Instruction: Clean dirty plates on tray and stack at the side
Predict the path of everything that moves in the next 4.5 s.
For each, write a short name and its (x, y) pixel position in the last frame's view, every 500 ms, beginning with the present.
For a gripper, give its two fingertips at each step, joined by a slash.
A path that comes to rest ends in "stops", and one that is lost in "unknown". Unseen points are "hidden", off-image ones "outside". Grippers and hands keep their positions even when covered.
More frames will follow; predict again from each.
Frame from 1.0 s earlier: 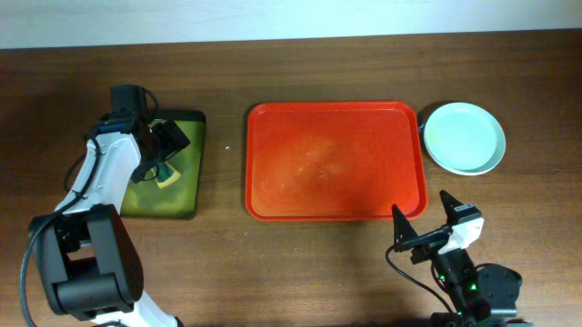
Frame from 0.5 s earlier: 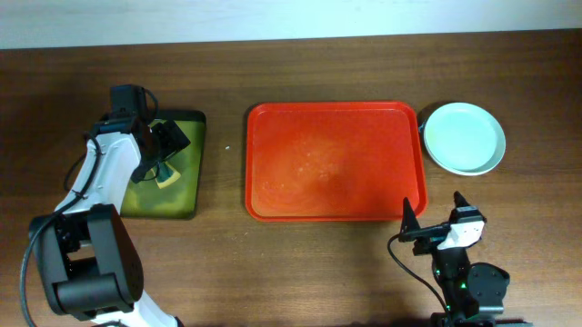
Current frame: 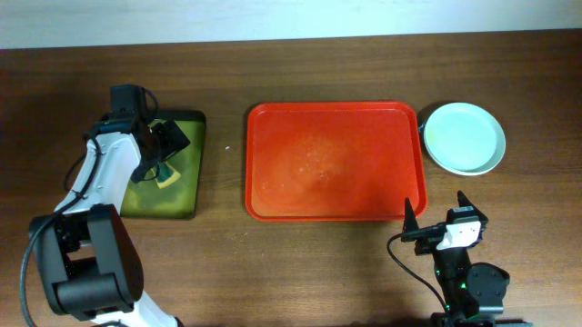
robot's left gripper: (145, 168)/(179, 142) (145, 168)/(179, 142) (140, 155)/(188, 146) (144, 210)/(196, 211) (148, 204)/(199, 206) (139, 210)/(189, 204) stops

